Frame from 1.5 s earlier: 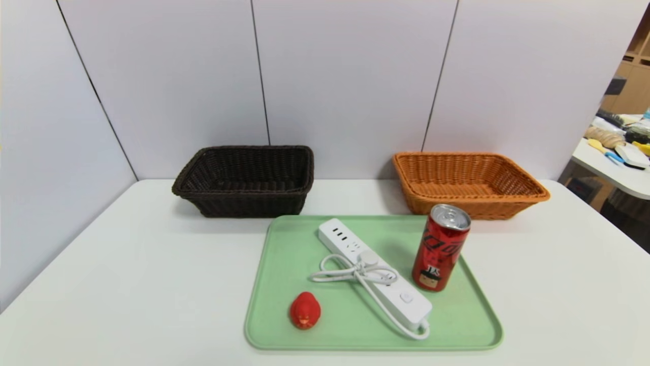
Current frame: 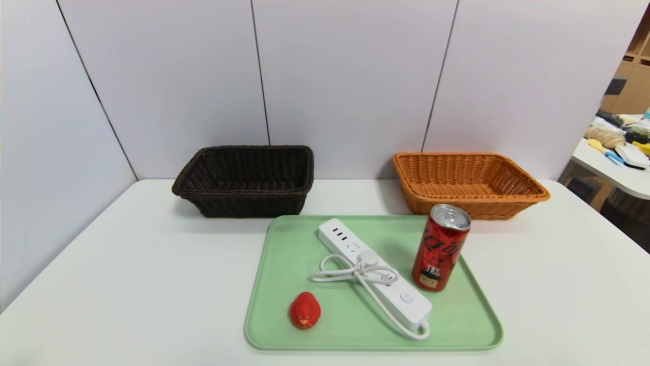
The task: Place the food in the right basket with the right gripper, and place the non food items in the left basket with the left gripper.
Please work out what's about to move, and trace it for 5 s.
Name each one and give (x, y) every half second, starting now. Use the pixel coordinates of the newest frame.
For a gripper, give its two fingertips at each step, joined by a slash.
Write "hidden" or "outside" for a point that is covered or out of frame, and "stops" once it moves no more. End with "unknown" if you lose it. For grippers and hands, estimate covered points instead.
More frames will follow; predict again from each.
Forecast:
robot's left gripper: outside outside/(67, 314) (69, 271)/(124, 292) (158, 256)/(197, 300) (223, 251)/(275, 285) (241, 265)/(301, 288) (252, 283)/(314, 298) (265, 289)/(326, 297) (268, 297)/(328, 303) (269, 301)/(327, 308) (279, 306)/(318, 311)
robot's right gripper: outside (620, 268)/outside (589, 263)/(645, 247) (556, 279)/(601, 257) (537, 275)/(580, 257) stops

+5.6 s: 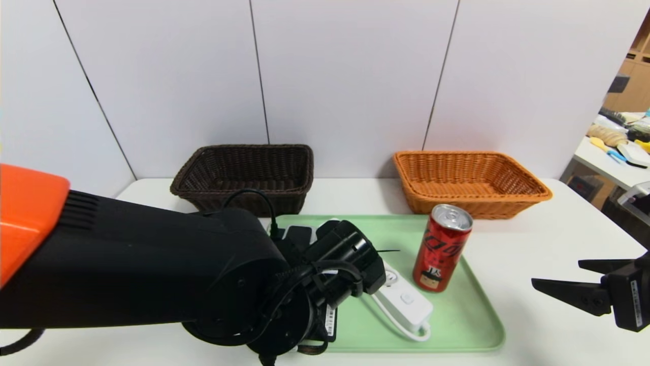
robot's left gripper: (286, 303)/(310, 306) (254, 228)/(278, 230) (229, 165)/(249, 167) (227, 159)/(244, 160) (227, 171)/(242, 171) (223, 174)/(247, 174) (214, 165)/(249, 165) (212, 152)/(261, 154) (254, 184)/(313, 196) (288, 224)/(349, 252) (300, 254)/(347, 304)
robot's right gripper: (534, 274)/(577, 256) (534, 271)/(577, 253) (533, 275)/(576, 258) (533, 285)/(576, 268) (534, 285)/(578, 268) (536, 285)/(579, 267) (536, 285)/(580, 267) (539, 280)/(584, 263) (542, 280)/(587, 263) (546, 279)/(591, 263) (548, 279)/(595, 265)

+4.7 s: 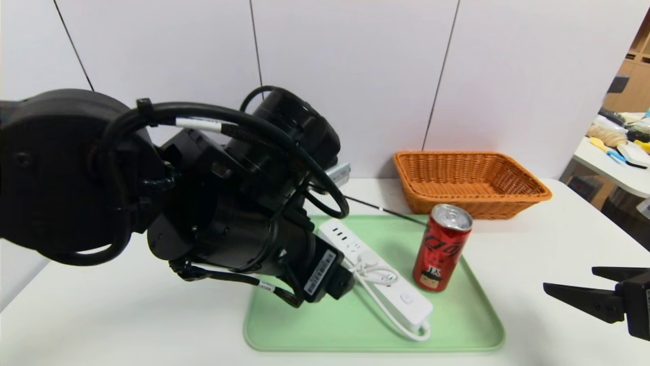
robot's left gripper: (294, 239)/(348, 280) (312, 258)/(355, 311) (333, 259)/(375, 307) (335, 258)/(373, 308) (334, 262)/(367, 314) (336, 256)/(368, 301) (340, 263)/(371, 307) (344, 264)/(375, 307) (345, 263)/(376, 305) (348, 271)/(366, 296) (354, 281)/(356, 285)

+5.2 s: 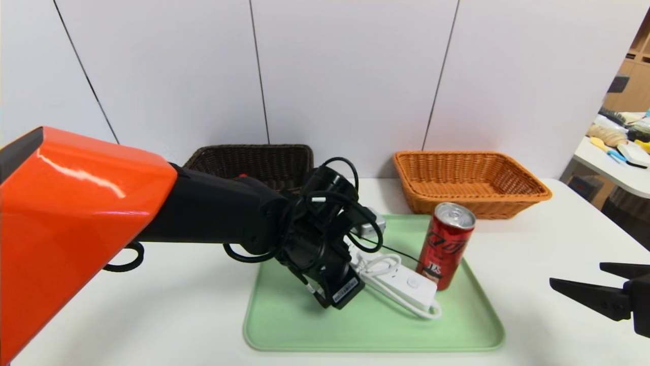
white power strip: (374, 269) (373, 253) (355, 225) (265, 135) (245, 139) (241, 156) (252, 165) (256, 168) (258, 172) stops
robot's left gripper: (353, 280)/(356, 283) (351, 263)/(353, 267) (325, 235)/(328, 239) (242, 149)/(245, 151) (224, 152)/(227, 153) (237, 162)/(240, 163) (250, 172)/(252, 172) (252, 171)/(254, 172) (244, 167)/(262, 174) (226, 141)/(257, 150) (215, 146)/(255, 160)
robot's right gripper: (552, 275)/(599, 259) (551, 276)/(598, 261) (551, 277)/(598, 261) (551, 281)/(598, 266) (551, 282)/(598, 267) (549, 284)/(596, 269) (548, 285)/(596, 269) (547, 287)/(594, 272) (548, 289)/(595, 273) (550, 289)/(598, 273) (551, 276)/(599, 258)

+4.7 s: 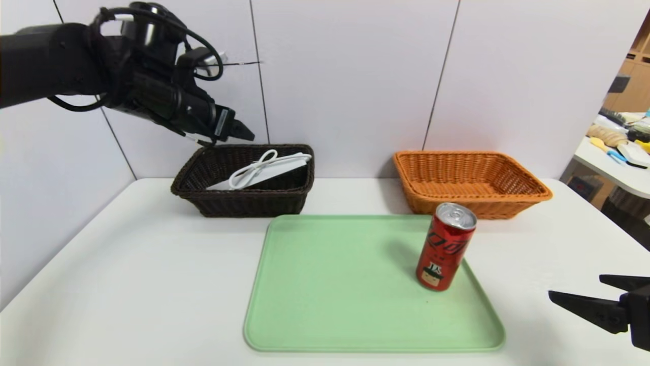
robot's left gripper: (216, 126)/(250, 136) (222, 169)/(264, 189) (239, 223)/(281, 260) (263, 218)/(304, 260) (265, 226)/(305, 266) (269, 229)/(308, 268) stops
robot's right gripper: (551, 287)/(598, 271) (551, 273)/(598, 255) (539, 273)/(582, 249) (505, 271)/(540, 241) (465, 246)/(498, 218) (444, 244)/(475, 217) (424, 242)/(453, 212) (416, 234)/(446, 207) (421, 239)/(451, 213) stops

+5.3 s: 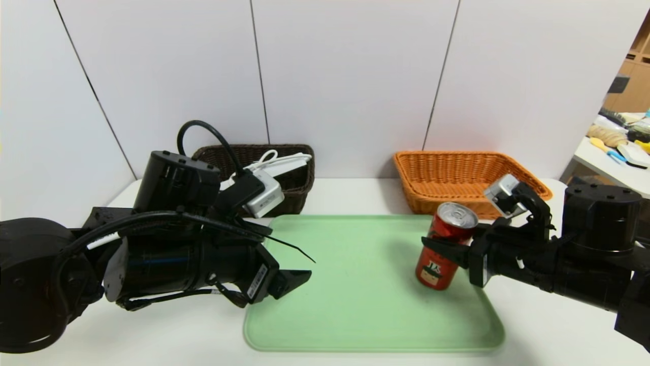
red cola can: (447, 245) (450, 225) (458, 183) (465, 137) (463, 124) (467, 145) (466, 159) (466, 165) stops
robot's left gripper: (269, 232)/(307, 270) (269, 232)/(307, 270) (268, 232)/(306, 270) (267, 226)/(306, 262) (264, 222)/(303, 257) (269, 222)/(308, 255) (272, 221)/(311, 254) (274, 221)/(312, 254) (275, 220)/(313, 252) (261, 208)/(301, 237) (206, 181)/(252, 205)
robot's right gripper: (427, 234)/(443, 219) (426, 232)/(442, 217) (434, 185)/(451, 174) (451, 118)/(470, 110) (451, 104)/(470, 99) (457, 130)/(474, 126) (456, 143)/(473, 140) (455, 146)/(471, 143) (450, 147)/(475, 142) (464, 147)/(495, 141) (503, 151)/(541, 146)

